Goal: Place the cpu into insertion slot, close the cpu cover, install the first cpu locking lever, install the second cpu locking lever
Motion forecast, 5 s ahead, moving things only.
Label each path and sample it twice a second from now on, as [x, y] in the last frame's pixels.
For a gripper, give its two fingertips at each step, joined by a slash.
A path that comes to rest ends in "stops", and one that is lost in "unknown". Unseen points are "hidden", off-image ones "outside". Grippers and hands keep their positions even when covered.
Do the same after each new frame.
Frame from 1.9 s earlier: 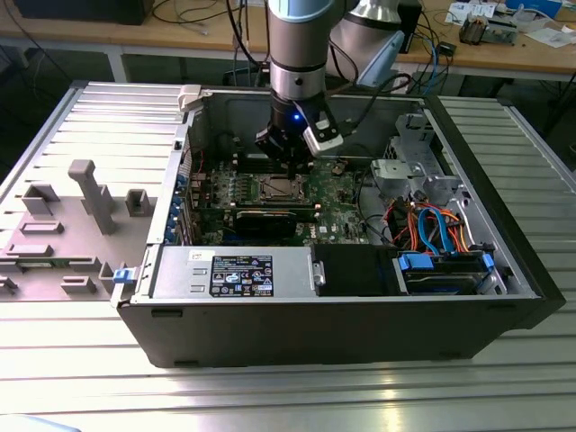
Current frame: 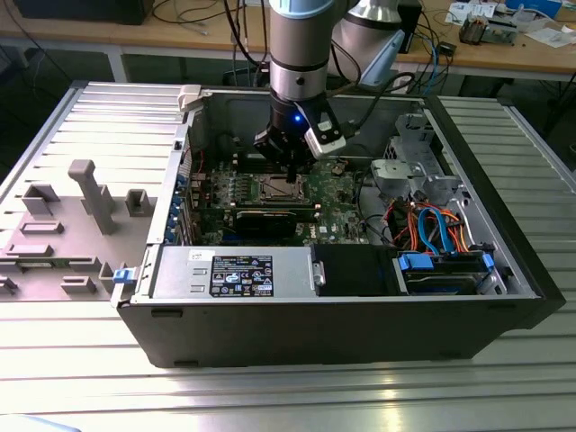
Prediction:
gripper: [291, 180]/[291, 180] [291, 184]/[290, 184] [288, 189]/[288, 189] [286, 189]/[285, 189] [285, 190]/[285, 190] [283, 190]/[283, 190] [277, 190]/[276, 190] [271, 192]/[270, 192] [267, 193]/[266, 193] stops

